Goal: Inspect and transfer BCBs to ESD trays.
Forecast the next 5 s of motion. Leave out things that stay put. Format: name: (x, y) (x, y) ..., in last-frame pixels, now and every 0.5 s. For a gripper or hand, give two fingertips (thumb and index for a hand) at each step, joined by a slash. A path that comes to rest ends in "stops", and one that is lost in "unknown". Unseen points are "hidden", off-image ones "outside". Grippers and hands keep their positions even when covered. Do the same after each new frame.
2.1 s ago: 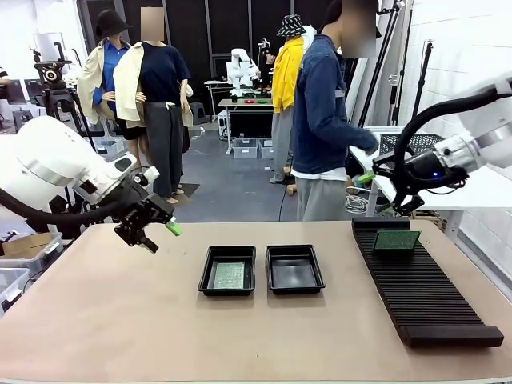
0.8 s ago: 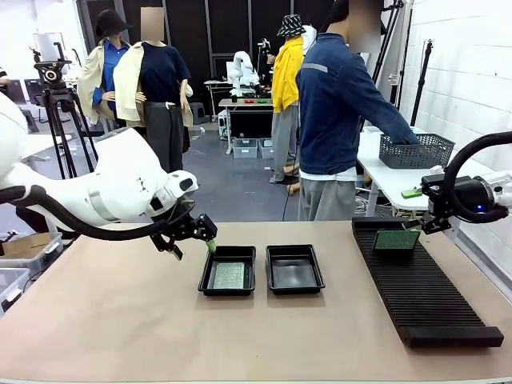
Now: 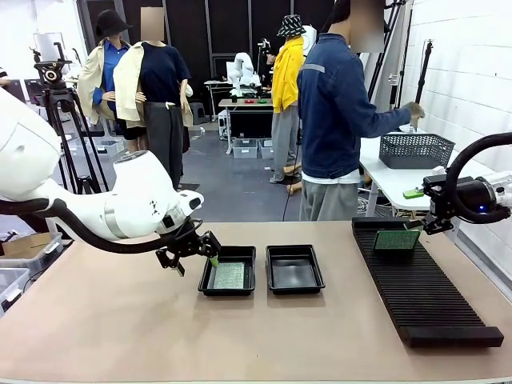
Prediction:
black plastic tray: (228, 270) (228, 270) (228, 270) (230, 270) (234, 270) (234, 270) (234, 270) (219, 268) (200, 271) (170, 269) (138, 268)
green circuit board: (229, 276) (229, 276) (229, 276) (230, 276) (232, 276) (232, 276) (232, 276) (220, 274) (202, 278) (174, 276) (142, 274)
pale green circuit board: (415, 124) (409, 118) (413, 121) (413, 120) (412, 119) (407, 118) (409, 118) (409, 118) (410, 114) (415, 110) (405, 110)
hand on the right: (418, 118)/(422, 117) (410, 115)/(414, 118) (410, 122)/(415, 126) (410, 121)/(415, 125) (408, 119)/(413, 123) (404, 115)/(409, 120) (404, 116)/(410, 122) (405, 117)/(410, 122) (406, 113)/(411, 119) (413, 115)/(417, 119) (410, 118)/(415, 122)
hand on the left: outside (401, 112)/(406, 114) (402, 116)/(407, 119) (402, 116)/(407, 119) (403, 117)/(409, 121) (409, 122)/(417, 126) (410, 118)/(420, 120) (411, 118)/(421, 120) (409, 116)/(420, 121) (404, 111)/(409, 113) (399, 108)/(401, 113)
robot's left gripper: (216, 266)/(185, 273) (223, 271)/(192, 278) (224, 275)/(196, 281) (219, 280)/(205, 283) (212, 282)/(211, 282) (212, 282)/(211, 282) (212, 282)/(211, 282) (198, 275)/(197, 275) (177, 280)/(175, 280) (143, 275)/(142, 275) (112, 274)/(111, 274)

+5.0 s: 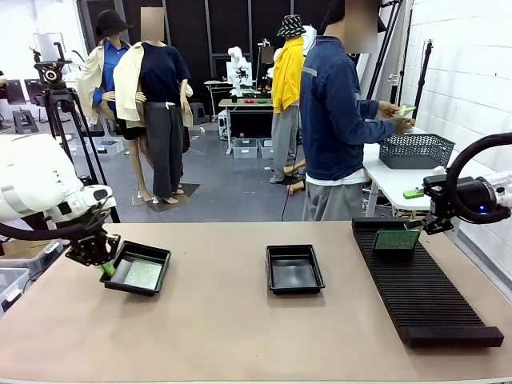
black plastic tray: (138, 268) (110, 269) (90, 273) (74, 272) (66, 271) stops
green circuit board: (142, 274) (116, 276) (96, 279) (79, 278) (72, 277) stops
pale green circuit board: (405, 110) (406, 111) (405, 128) hidden hidden hidden hidden hidden hidden hidden hidden
hand on the right: (410, 118)/(415, 122) (409, 118)/(414, 122) (409, 121)/(414, 124) (404, 121)/(408, 125) (389, 135)/(393, 139) (344, 184)/(341, 190) (320, 200)/(315, 206) (320, 202)/(314, 208) (330, 203)/(324, 209) (343, 204)/(337, 211) (352, 204)/(346, 211)
robot's left gripper: (112, 274)/(111, 274) (83, 276)/(82, 276) (58, 280)/(57, 280) (42, 281)/(41, 281) (30, 280)/(28, 281) (33, 276)/(30, 277) (43, 258)/(27, 265) (44, 235)/(17, 247) stops

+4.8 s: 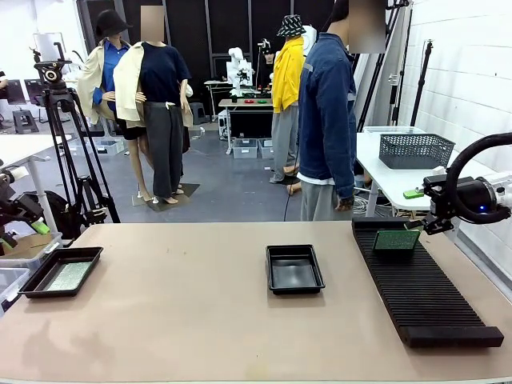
hand on the right: (351, 205)/(346, 211) (352, 204)/(346, 210) (353, 203)/(347, 210) (354, 203)/(348, 210) (354, 203)/(349, 210) (354, 203)/(349, 210) (359, 175)/(357, 181) (369, 104)/(372, 105) (366, 42)/(370, 37) (366, 42)/(370, 37) (374, 50)/(378, 46)
robot's left gripper: (44, 233)/(16, 246) (44, 233)/(16, 246) (40, 220)/(14, 238) (27, 191)/(13, 221) (16, 177)/(15, 209) (3, 167)/(8, 200) stops
robot's right gripper: (406, 227)/(405, 197) (406, 227)/(405, 197) (406, 227)/(405, 197) (406, 227)/(405, 197) (406, 227)/(405, 197) (406, 227)/(405, 197) (406, 227)/(405, 197) (406, 227)/(405, 197) (401, 220)/(397, 193) (392, 214)/(381, 198) (394, 213)/(384, 214)

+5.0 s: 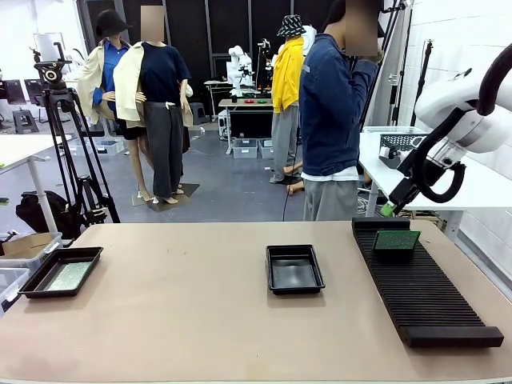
hand on the right: (374, 50)/(378, 46) (357, 155)/(354, 159) (348, 198)/(342, 205) stops
robot's right gripper: (394, 213)/(384, 214) (398, 214)/(396, 224) (404, 217)/(409, 233) (401, 218)/(409, 236) (398, 224)/(407, 242) (395, 226)/(404, 243) (392, 223)/(401, 240) (390, 224)/(398, 240) (390, 228)/(397, 241) (391, 232)/(397, 242) (393, 235)/(396, 241)

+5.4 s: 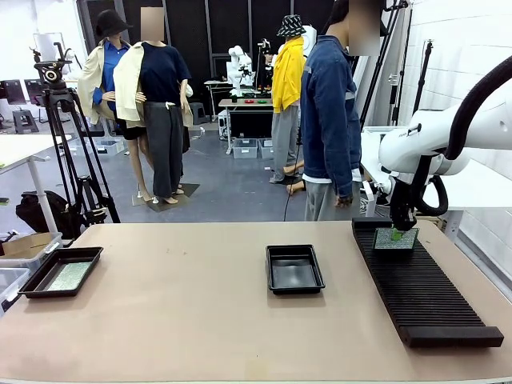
green circuit board: (395, 238) (396, 232) (397, 224) (398, 216) (395, 212) (375, 216) (354, 221) (330, 228) (307, 235) (292, 245) (287, 246)
robot's right gripper: (394, 236)/(396, 239) (395, 237)/(395, 237) (396, 233)/(396, 233) (398, 214)/(398, 215) (393, 209)/(393, 210) (381, 213)/(381, 213) (355, 216)/(354, 216) (330, 229)/(330, 229) (309, 228)/(308, 228) (293, 240)/(293, 239) (289, 241)/(288, 241)

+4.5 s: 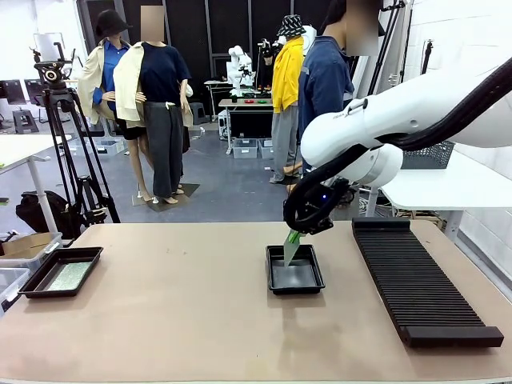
green circuit board: (292, 245) (287, 246) (288, 254) (288, 258) (289, 261) (292, 268) stops
robot's right gripper: (293, 240)/(293, 239) (289, 241)/(288, 241) (288, 248)/(288, 248) (289, 252)/(289, 251) (291, 252)/(286, 250) (307, 248)/(287, 240) (325, 243)/(295, 235) stops

